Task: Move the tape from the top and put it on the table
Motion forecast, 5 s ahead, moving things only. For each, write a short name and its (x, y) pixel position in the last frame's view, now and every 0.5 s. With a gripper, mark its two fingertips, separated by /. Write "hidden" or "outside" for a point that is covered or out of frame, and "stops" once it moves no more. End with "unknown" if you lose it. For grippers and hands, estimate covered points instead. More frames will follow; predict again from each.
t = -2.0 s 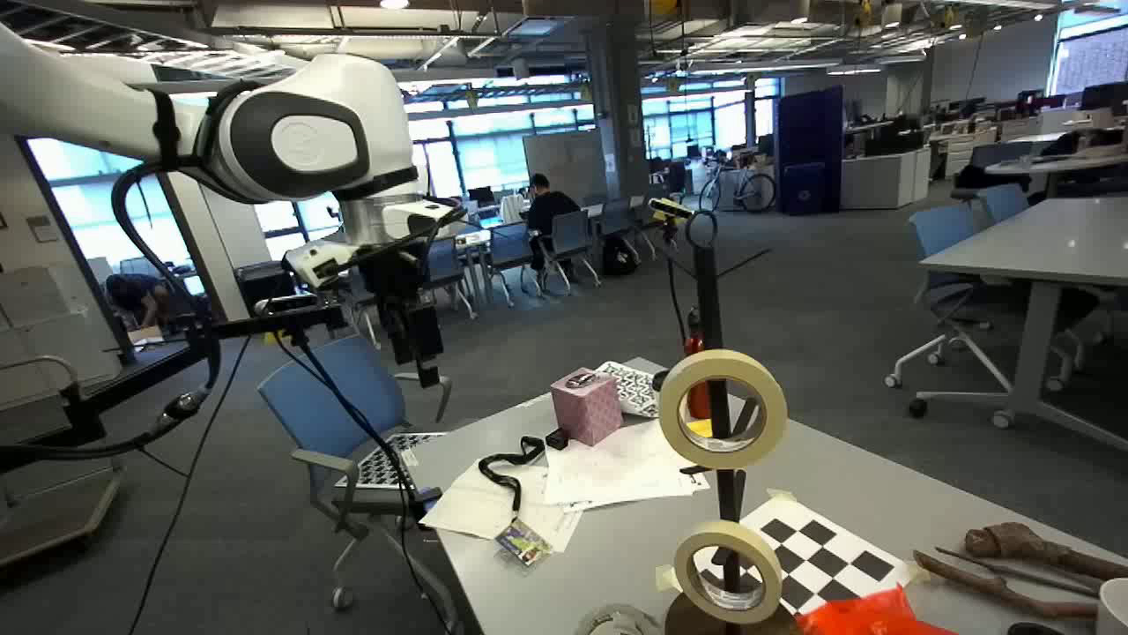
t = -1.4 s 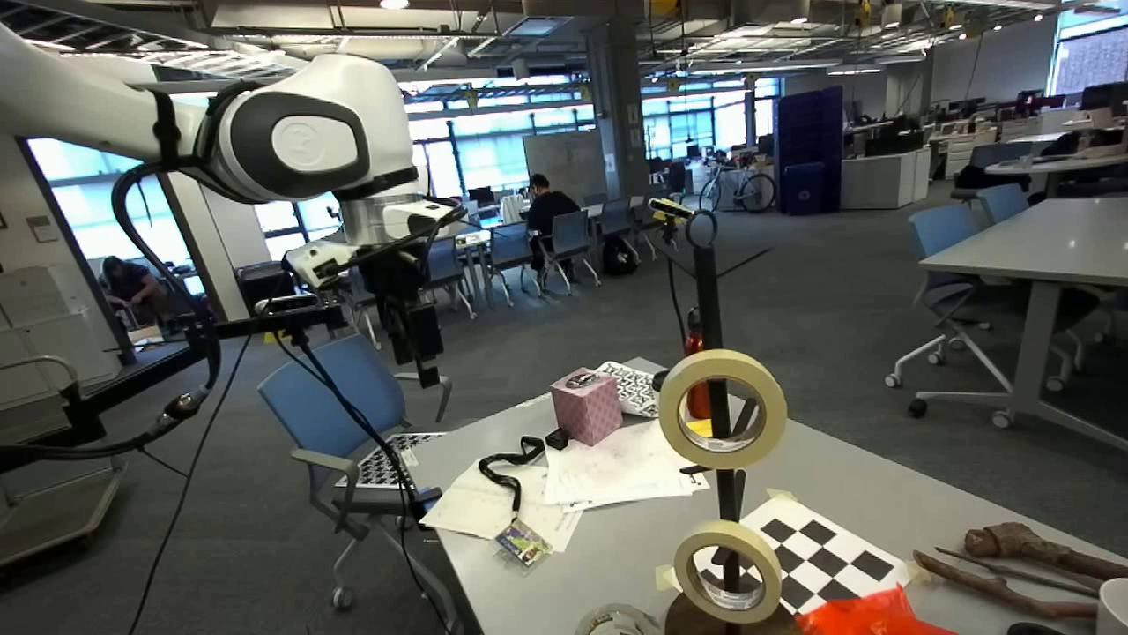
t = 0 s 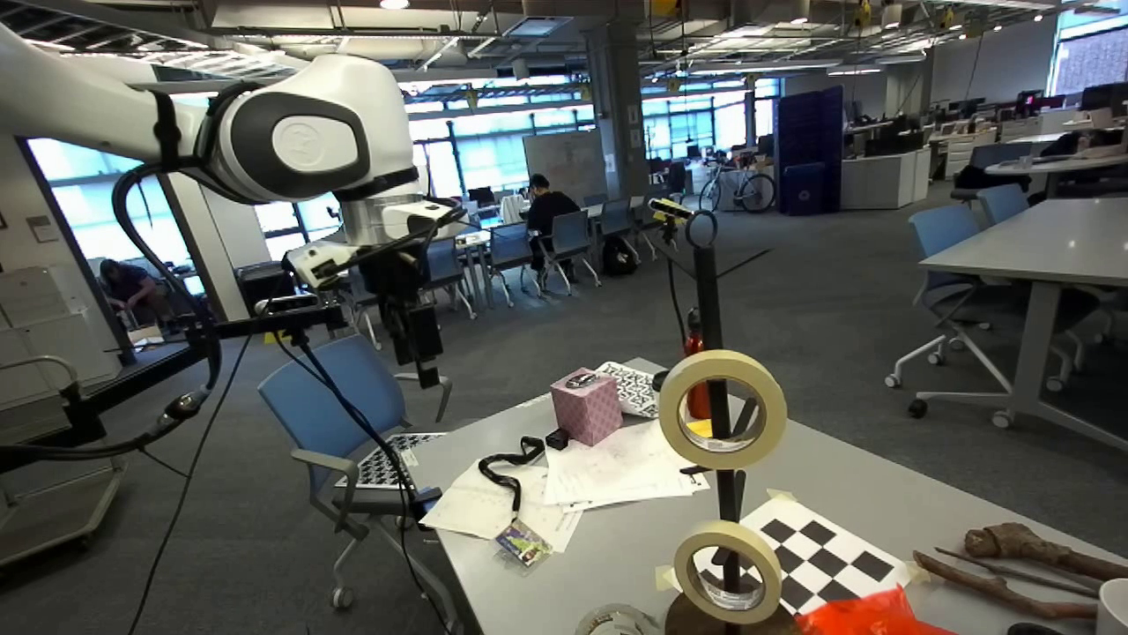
gripper: (432, 384)/(410, 364) (432, 386)/(413, 364) (432, 386)/(413, 364) (432, 386)/(413, 364) (436, 389)/(423, 366) (446, 387)/(440, 364) (457, 390)/(457, 369) (457, 391)/(457, 370) (484, 396)/(479, 372) (562, 414)/(548, 385) (596, 424)/(578, 391)

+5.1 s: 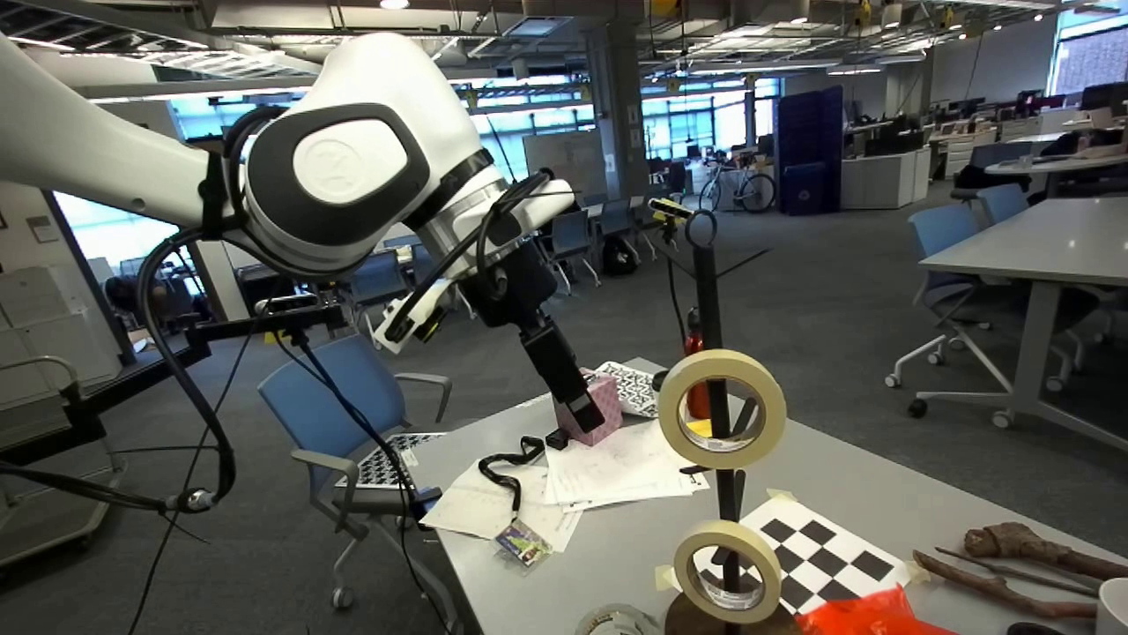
gripper: (596, 424)/(578, 392) (600, 421)/(582, 389) (622, 412)/(603, 383) (648, 418)/(632, 387) (672, 429)/(657, 396) (683, 431)/(671, 407) (683, 420)/(678, 410) (687, 416)/(682, 407) (674, 412)/(672, 403) stops

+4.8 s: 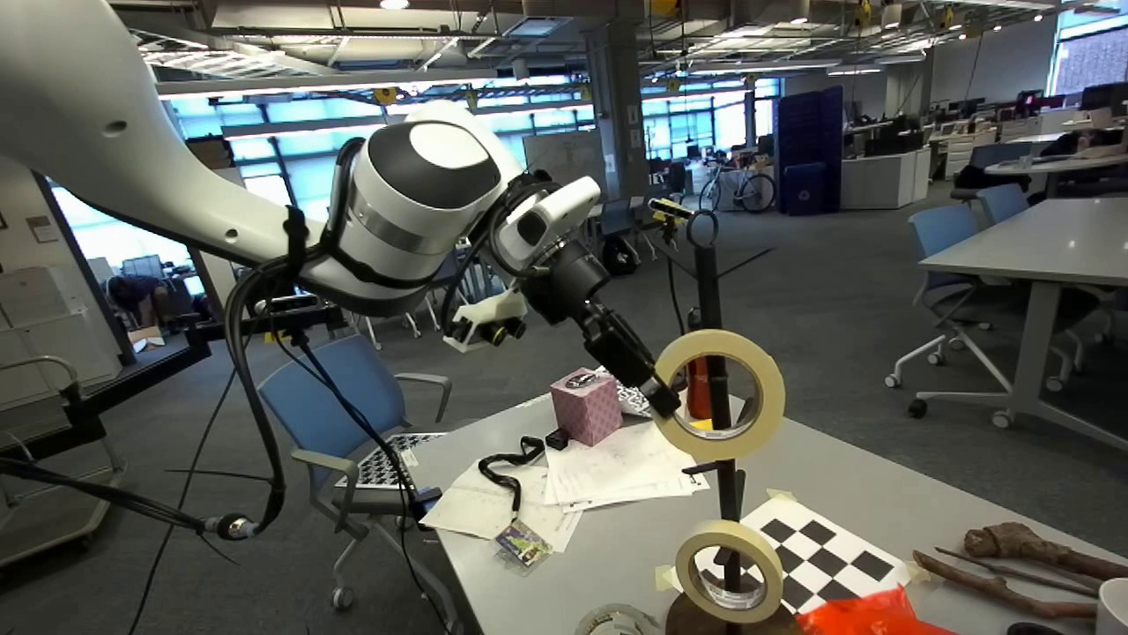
beige masking tape roll: (717, 397) (714, 402) (710, 407) (697, 364) (648, 328) (587, 388) (525, 458) (501, 494) (519, 486) (546, 468) (551, 456)
gripper: (675, 408)/(674, 401) (675, 408)/(674, 402) (666, 419)/(667, 413) (662, 395)/(663, 390) (591, 313)/(601, 312) (538, 399)/(549, 390) (483, 460)/(490, 444) (458, 503)/(462, 486) (492, 480)/(492, 466) (525, 473)/(522, 460) (530, 454)/(526, 443)

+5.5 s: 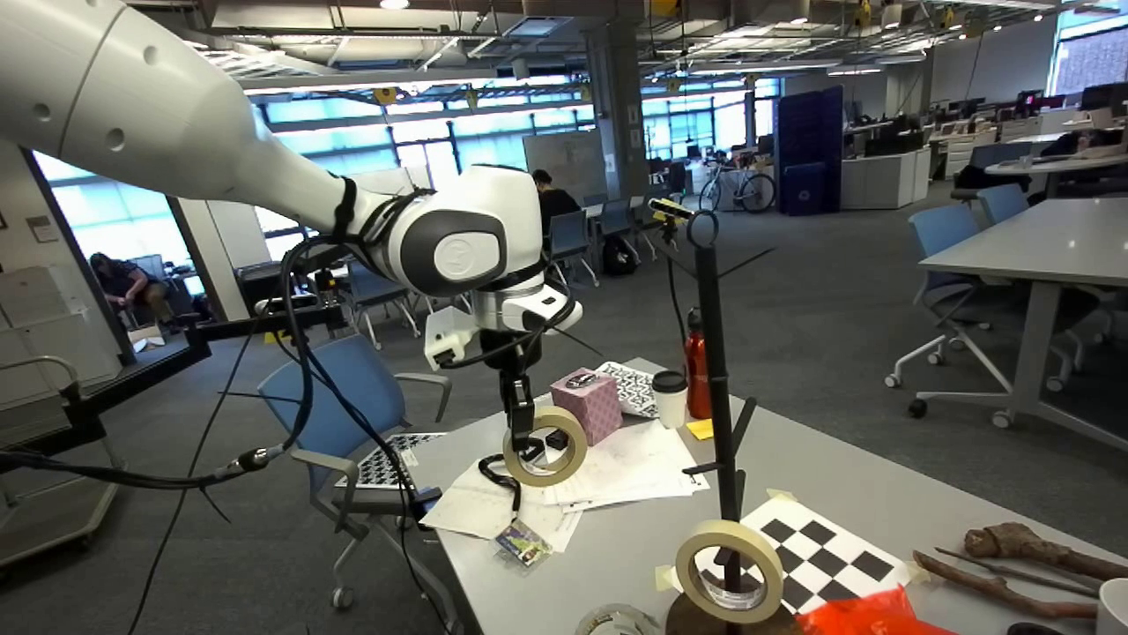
beige masking tape roll: (545, 446) (555, 456) (566, 466) (576, 474) (583, 478) (587, 495) (587, 513) (586, 537) (585, 552) stops
gripper: (522, 449)/(519, 439) (522, 464)/(518, 453) (538, 478)/(534, 467) (557, 480)/(553, 469) (565, 480)/(562, 468) (568, 501)/(566, 489) (569, 515)/(566, 496) (565, 539)/(559, 497) (562, 546)/(556, 503) (559, 521)/(544, 483) (544, 472)/(524, 444)

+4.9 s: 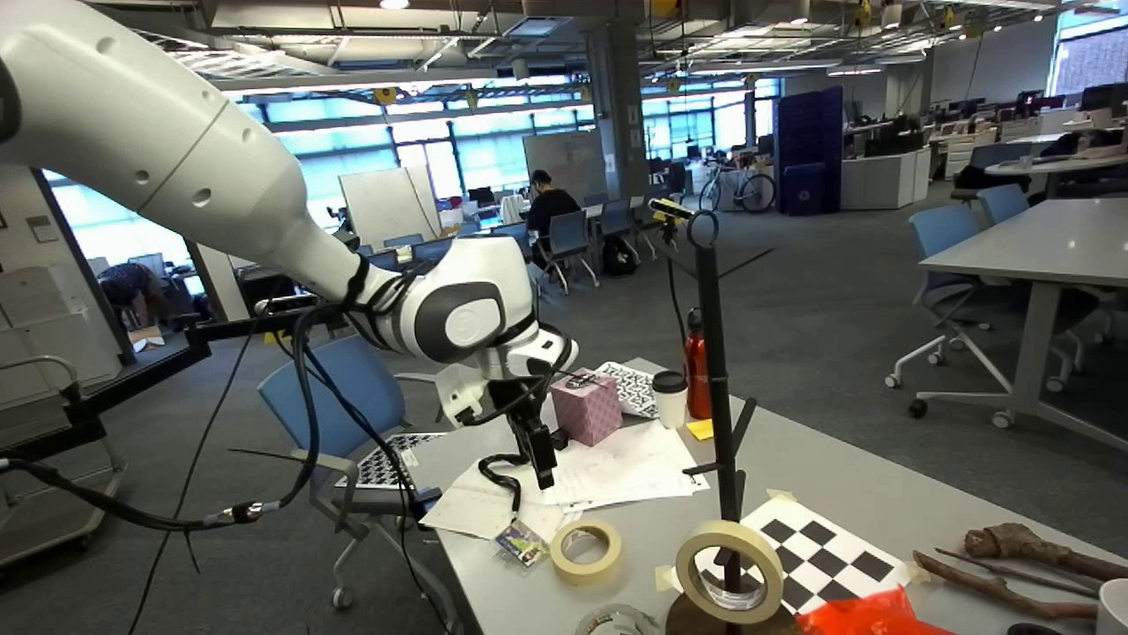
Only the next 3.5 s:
gripper: (547, 486)/(528, 455) (531, 436)/(512, 414) (511, 410)/(495, 386) stops

